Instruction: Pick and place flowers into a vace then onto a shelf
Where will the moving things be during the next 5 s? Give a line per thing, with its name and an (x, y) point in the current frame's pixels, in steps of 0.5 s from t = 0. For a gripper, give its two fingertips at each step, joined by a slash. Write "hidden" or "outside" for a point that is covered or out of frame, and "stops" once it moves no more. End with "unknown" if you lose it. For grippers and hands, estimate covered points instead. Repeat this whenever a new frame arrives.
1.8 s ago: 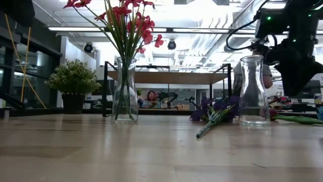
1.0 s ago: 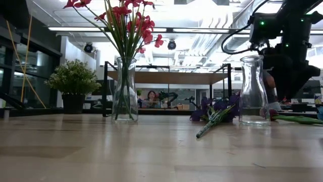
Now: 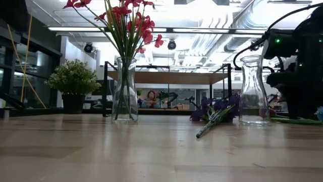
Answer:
dark red tulip: (294, 119) (295, 119) (295, 119) (292, 108) (286, 89) (279, 66) (265, 28) (254, 5) (247, 4) (244, 7) (243, 13)
right gripper: (294, 120)/(308, 118) (297, 119)/(306, 118) (299, 119)/(304, 118) (294, 107)/(299, 106) (286, 87)/(290, 87) (279, 72)/(283, 71) outside outside outside outside outside

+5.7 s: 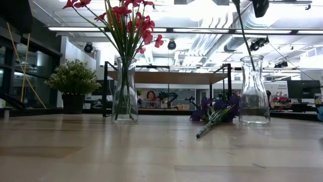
dark red tulip: (241, 21) (243, 26) (246, 31) (248, 37) (248, 50) (246, 59) stops
right gripper: outside (238, 4)/(238, 2) (240, 6)/(240, 4) (243, 11)/(243, 8) (244, 18)/(244, 13) (247, 18)/(249, 8) (246, 6)/(250, 1) outside outside outside outside

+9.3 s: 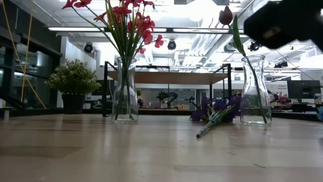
blue flower with green stem: (320, 114) (320, 114) (318, 117) (304, 133) (290, 149) hidden hidden (285, 68) hidden hidden hidden

